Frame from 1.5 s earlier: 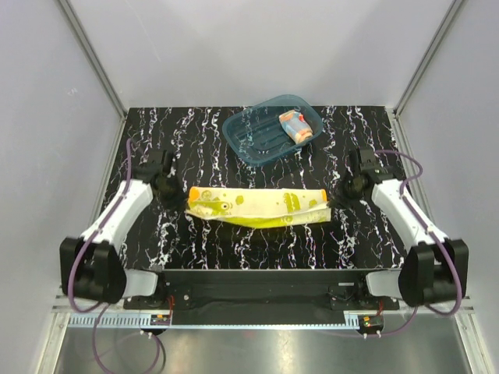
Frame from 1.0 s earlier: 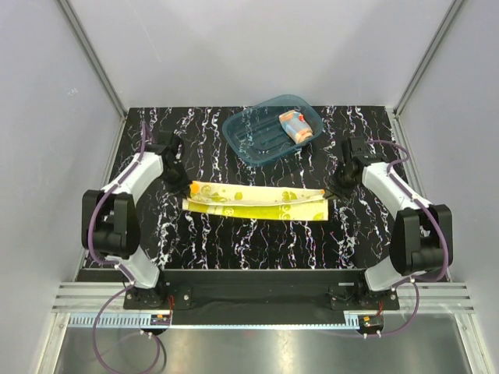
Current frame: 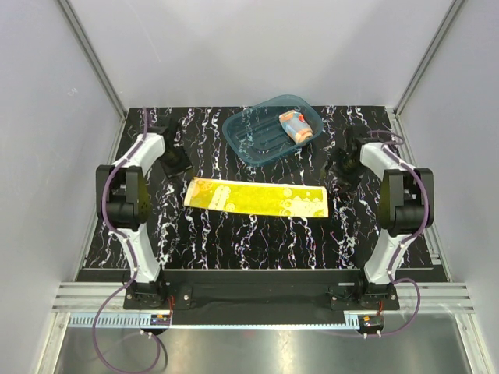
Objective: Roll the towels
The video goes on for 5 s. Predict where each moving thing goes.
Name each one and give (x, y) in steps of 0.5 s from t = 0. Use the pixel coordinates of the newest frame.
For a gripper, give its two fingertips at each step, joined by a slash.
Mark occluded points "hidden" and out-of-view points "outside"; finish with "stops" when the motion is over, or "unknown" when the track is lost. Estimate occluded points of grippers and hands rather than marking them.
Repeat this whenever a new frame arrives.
yellow patterned towel: (257, 199) (257, 199) (257, 199) (256, 199) (255, 200) (254, 200) (254, 200) (254, 200) (257, 199) (269, 200) (261, 200)
robot's left gripper: (182, 183)/(192, 178) (178, 184)/(190, 178) (192, 207)/(201, 202) (190, 207)/(199, 201) (189, 211)/(198, 203) (181, 202)/(195, 192) (159, 195)/(176, 189) (157, 198)/(175, 192) (157, 198)/(174, 192) (157, 198)/(174, 192) (159, 205)/(177, 199)
robot's right gripper: (322, 179)/(340, 191) (309, 175)/(314, 178) (303, 209)/(303, 209) (318, 210)/(318, 210) (335, 210)/(343, 213) (321, 202)/(334, 212) (315, 212)/(323, 221) (318, 215)/(325, 221) (326, 214)/(326, 215) (342, 211)/(342, 211) (323, 182)/(323, 182)

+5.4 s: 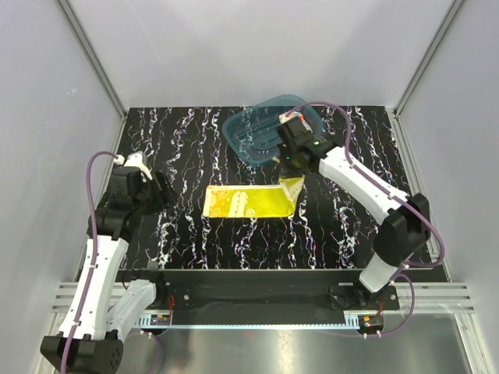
yellow patterned towel: (255, 199) (244, 199) (242, 200) (239, 201) (237, 201) (237, 201) (237, 201) (238, 200) (241, 209) stops
robot's left gripper: (158, 201)/(177, 195) (157, 201)/(176, 195) (157, 201)/(176, 195) (156, 201)/(175, 195) (155, 202)/(175, 196) (173, 201)/(190, 195) (189, 202)/(203, 196) (201, 201)/(202, 201) (199, 231)/(208, 227) (197, 221)/(209, 215) (207, 219)/(218, 213)
robot's right gripper: (285, 176)/(285, 176) (247, 183)/(247, 183) (233, 188)/(233, 188) (215, 213)/(216, 212) (201, 216)/(220, 207) (243, 198)/(263, 195) (255, 204)/(273, 202) (264, 203)/(282, 203) (275, 203)/(293, 201) stops

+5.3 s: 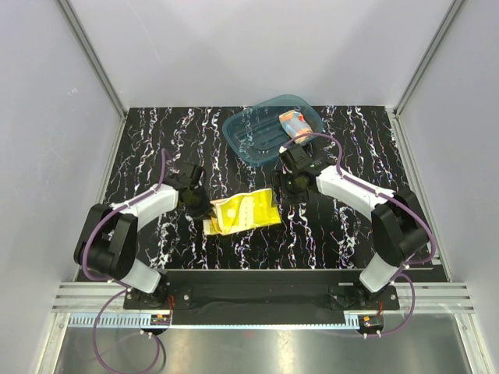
yellow patterned towel: (242, 212) (239, 209) (235, 208) (235, 208) (235, 208) (233, 208) (231, 207) stops
robot's left gripper: (213, 217)/(215, 216) (213, 202)/(213, 202) (202, 207)/(214, 204) (198, 189)/(209, 187) (214, 204)/(226, 202) (214, 206)/(223, 204) (214, 204)/(215, 204) (204, 200)/(208, 200) (194, 201)/(203, 200) (210, 205)/(218, 204) (210, 213)/(217, 211)
robot's right gripper: (273, 205)/(290, 204) (273, 205)/(290, 204) (273, 208)/(290, 207) (271, 208)/(287, 207) (264, 209)/(279, 208) (264, 209)/(277, 209) (264, 209)/(277, 209) (263, 209)/(277, 209) (263, 209)/(278, 208) (259, 205)/(267, 204) (258, 224)/(259, 224)

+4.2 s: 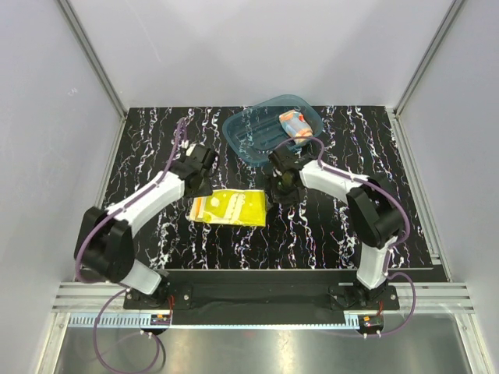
blue transparent plastic bin: (273, 129) (273, 129) (273, 129) (273, 129) (273, 129) (272, 130) (267, 134) stops
rolled orange and blue towel: (296, 126) (296, 126) (296, 126) (296, 126) (296, 126) (294, 126) (285, 125) stops
robot's left gripper: (197, 194)/(205, 193) (216, 217)/(222, 216) (204, 213)/(210, 211) (200, 211)/(207, 209) (200, 203)/(210, 201) (189, 218)/(200, 215) (191, 209)/(201, 207) (192, 188)/(205, 187) (232, 224)/(243, 230) (241, 232)/(252, 239) (247, 229)/(258, 237)
robot's right gripper: (267, 209)/(283, 208) (255, 211)/(257, 211) (258, 225)/(258, 225) (261, 224)/(261, 224) (250, 190)/(250, 190) (258, 200)/(258, 200) (271, 212)/(274, 212) (265, 179)/(285, 179) (299, 195)/(325, 199) (302, 202)/(327, 209) (298, 200)/(323, 206)

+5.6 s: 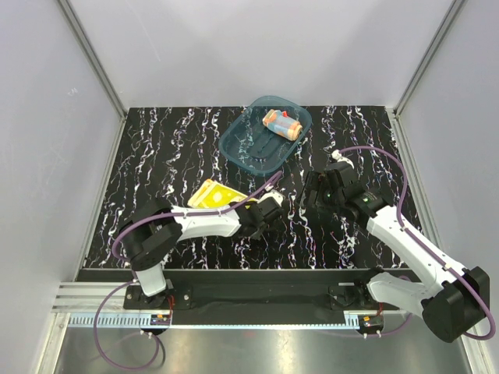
yellow patterned towel: (229, 209) (233, 213) (233, 213) (233, 212) (237, 215) (237, 217) (237, 217) stops
robot's left gripper: (251, 227)/(254, 229) (252, 235)/(252, 235) (248, 238)/(248, 238) (248, 233)/(248, 233) (253, 236)/(253, 236) (259, 241)/(259, 241) (259, 239)/(259, 239) (247, 236)/(247, 236) (247, 237)/(247, 237) (246, 237)/(246, 237) (230, 222)/(238, 219)
robot's right gripper: (299, 200)/(323, 206) (277, 206)/(297, 214) (262, 211)/(278, 223) (263, 215)/(268, 219) (272, 213)/(275, 215) (279, 193)/(298, 198) (274, 198)/(288, 201) (268, 214)/(273, 214) (256, 225)/(261, 226) (253, 228)/(257, 228) (251, 226)/(255, 227)

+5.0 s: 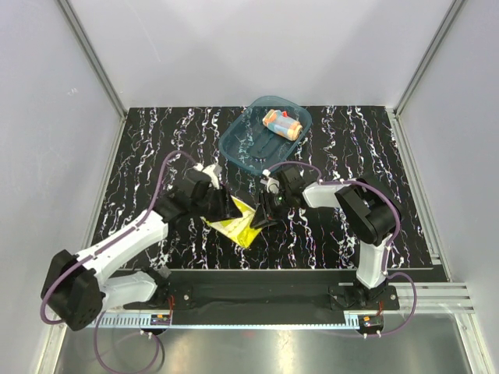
yellow patterned towel: (233, 219) (233, 218) (234, 216) (235, 213) (235, 213) (234, 213) (233, 213) (232, 214) (233, 216) (236, 222) (238, 228)
robot's left gripper: (233, 216)/(242, 215) (250, 237)/(257, 237) (244, 238)/(250, 238) (245, 230)/(253, 233) (237, 232)/(246, 237) (240, 235)/(249, 240) (238, 234)/(250, 241) (244, 237)/(249, 240) (250, 239)/(252, 240) (254, 246)/(256, 248) (253, 257)/(255, 258)
robot's right gripper: (251, 226)/(255, 227) (252, 225)/(255, 226) (252, 225)/(255, 226) (251, 225)/(255, 225) (251, 225)/(255, 226) (251, 224)/(255, 225) (251, 224)/(255, 224) (252, 222)/(256, 223) (256, 221)/(262, 222) (267, 215)/(274, 217) (274, 208)/(282, 210)

